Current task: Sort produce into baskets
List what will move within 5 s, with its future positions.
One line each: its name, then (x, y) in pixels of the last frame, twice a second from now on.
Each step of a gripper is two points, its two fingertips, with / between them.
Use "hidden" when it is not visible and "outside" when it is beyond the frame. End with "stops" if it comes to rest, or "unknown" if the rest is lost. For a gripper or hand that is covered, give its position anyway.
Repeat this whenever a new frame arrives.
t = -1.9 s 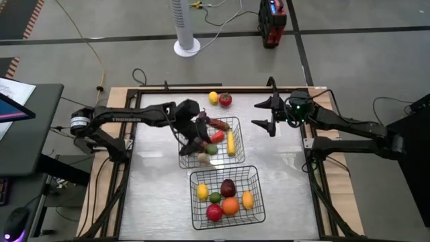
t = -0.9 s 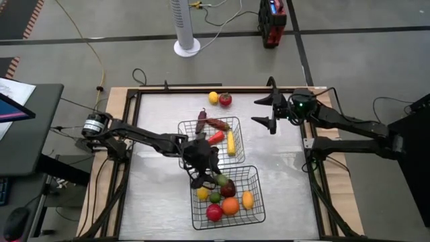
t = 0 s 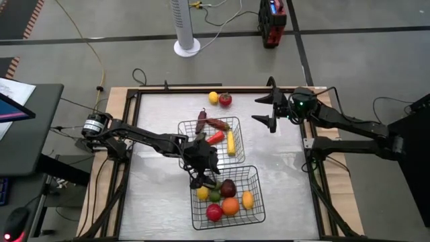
green avocado: (216, 186) (214, 177) (214, 174) stops
black wire basket: (227, 197) (225, 189) (225, 185) (224, 184) stops
gray wire basket: (211, 143) (211, 138) (210, 135) stops
robot's left gripper: (220, 175)/(216, 185) (218, 163)/(216, 172) (216, 166)/(213, 175) (215, 141)/(213, 152) (197, 95)/(201, 104) (184, 93)/(189, 101) (178, 94)/(183, 102) (172, 93)/(179, 100) (173, 93)/(180, 100) (170, 85)/(177, 92) (170, 86)/(178, 94)
robot's right gripper: (252, 116)/(255, 101) (252, 116)/(255, 101) (252, 116)/(255, 101) (247, 117)/(251, 103) (239, 101)/(244, 89) (238, 94)/(242, 84) (236, 98)/(239, 87) (243, 87)/(247, 78) (246, 92)/(253, 87) (244, 88)/(255, 83) (242, 98)/(245, 86)

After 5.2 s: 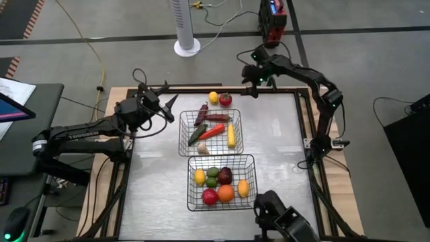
green avocado: (213, 172) (211, 172) (211, 172) (210, 171) (210, 171) (210, 171) (210, 174) (210, 179) (211, 183) stops
black wire basket: (222, 182) (220, 182) (220, 182) (220, 182) (220, 182) (220, 182) (220, 184) (222, 190) (223, 195) stops
gray wire basket: (210, 132) (210, 132) (210, 132) (210, 132) (210, 132) (210, 132) (211, 134) (210, 140) (209, 144) stops
robot's left gripper: (170, 86)/(177, 94) (169, 89)/(177, 97) (167, 93)/(174, 100) (168, 97)/(174, 103) (165, 91)/(173, 96) (166, 91)/(174, 95) (176, 94)/(183, 100) (184, 98)/(190, 105) stops
robot's right gripper: (240, 96)/(241, 84) (242, 96)/(244, 85) (240, 95)/(241, 86) (240, 95)/(241, 86) (240, 101)/(242, 91) (240, 103)/(244, 93) (237, 106)/(242, 96) (235, 115)/(239, 104) (233, 123)/(236, 112) (229, 123)/(231, 112) (229, 123)/(231, 114)

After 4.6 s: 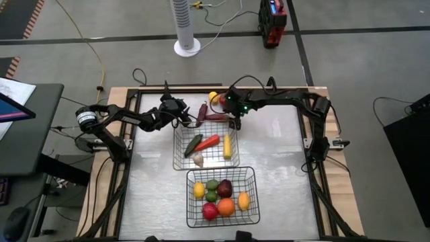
reddish sweet potato: (217, 118) (218, 115) (218, 113) (221, 106) (221, 108) (217, 128) (217, 137) (217, 147) (217, 153) stops
robot's left gripper: (184, 100)/(189, 107) (183, 100)/(189, 107) (178, 97)/(184, 103) (172, 94)/(179, 100) (168, 91)/(176, 97) (164, 89)/(172, 94) (175, 95)/(182, 102) (180, 98)/(186, 103) (198, 94)/(204, 100) (203, 100)/(208, 106) (199, 102)/(203, 107)
robot's right gripper: (229, 123)/(230, 113) (229, 122)/(231, 114) (231, 118)/(231, 116) (234, 112)/(235, 110) (235, 103)/(236, 101) (228, 134)/(228, 132) (229, 123)/(227, 112) (233, 99)/(236, 90) (230, 96)/(233, 87) stops

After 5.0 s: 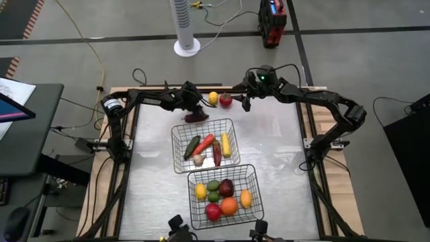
purple eggplant: (196, 118) (196, 118) (196, 118) (196, 118) (196, 118) (196, 118) (196, 118) (196, 118) (194, 111) (191, 99) (194, 118)
robot's left gripper: (199, 103)/(202, 107) (196, 101)/(198, 105) (183, 107)/(185, 110) (177, 114)/(179, 118) (177, 114)/(180, 121) (182, 117)/(183, 125) (182, 116)/(185, 123) (184, 120)/(185, 123) (185, 121)/(185, 121) (180, 104)/(180, 104) (182, 132)/(181, 133)

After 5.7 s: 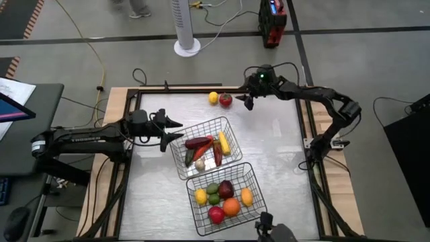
robot's left gripper: (183, 126)/(184, 134) (181, 125)/(183, 133) (177, 116)/(181, 123) (174, 101)/(179, 108) (189, 87)/(195, 91) (203, 83)/(209, 86) (210, 82)/(213, 89) (215, 89)/(218, 97) (194, 86)/(198, 93) (195, 89)/(200, 97) (187, 89)/(193, 96)
robot's right gripper: (235, 98)/(238, 90) (242, 85)/(245, 77) (243, 95)/(246, 87) (244, 92)/(248, 81) (241, 88)/(246, 78) (245, 87)/(250, 76) (248, 89)/(253, 77) (245, 97)/(249, 86) (242, 102)/(244, 91) (238, 103)/(240, 92) (244, 95)/(247, 84)

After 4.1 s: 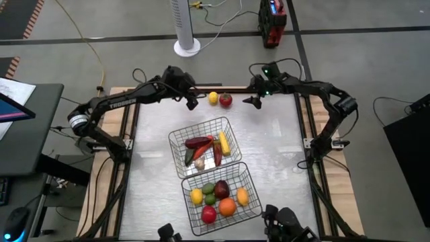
green avocado: (208, 188) (207, 189) (205, 189) (204, 189) (203, 189) (200, 190) (193, 192) (192, 192) stops
black wire basket: (221, 198) (219, 198) (218, 198) (216, 198) (215, 199) (211, 200) (202, 204) (200, 205) (196, 206) stops
robot's left gripper: (195, 86)/(200, 93) (194, 89)/(198, 96) (188, 90)/(193, 97) (188, 88)/(193, 95) (187, 90)/(192, 97) (186, 89)/(192, 96) (185, 91)/(191, 98) (185, 91)/(191, 98) (185, 92)/(191, 99) (187, 94)/(192, 101) (187, 95)/(192, 102)
robot's right gripper: (242, 102)/(244, 91) (239, 103)/(240, 92) (244, 98)/(246, 87) (246, 94)/(247, 84) (243, 91)/(244, 81) (239, 94)/(237, 84) (231, 102)/(229, 92) (230, 105)/(228, 91) (228, 108)/(225, 94) stops

